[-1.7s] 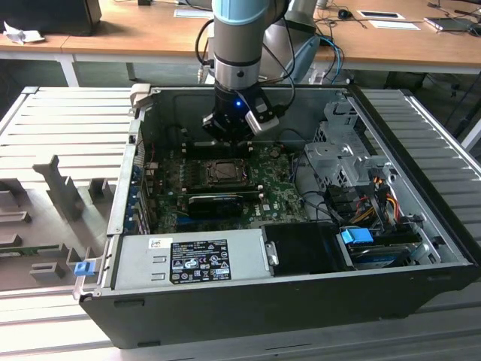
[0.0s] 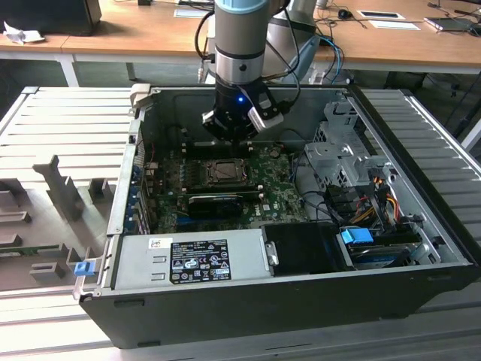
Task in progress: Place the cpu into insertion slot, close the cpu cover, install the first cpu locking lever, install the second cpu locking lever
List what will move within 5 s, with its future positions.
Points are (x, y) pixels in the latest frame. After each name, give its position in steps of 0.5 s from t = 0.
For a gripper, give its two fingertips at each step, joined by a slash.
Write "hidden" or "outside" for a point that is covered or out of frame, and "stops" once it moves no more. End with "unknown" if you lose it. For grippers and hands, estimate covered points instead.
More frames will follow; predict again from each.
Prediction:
metal CPU locking lever: (226, 174) (226, 174) (226, 174) (226, 174) (226, 176) (225, 180) (224, 181) stops
gripper: (237, 160)/(237, 160) (238, 155)/(238, 155) (239, 160)/(239, 160) (240, 175)/(240, 175) (225, 186)/(225, 186) (223, 190)/(222, 190) (219, 194)/(218, 194) (217, 194)/(216, 194) (214, 194)/(214, 194) stops

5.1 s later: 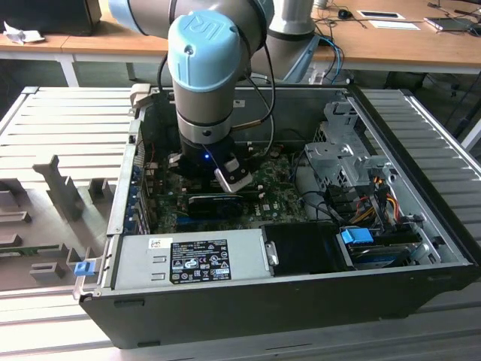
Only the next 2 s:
gripper: (210, 195)/(210, 195) (210, 195)/(210, 195) (209, 190)/(209, 190) (209, 186)/(209, 186) (209, 185)/(209, 185)

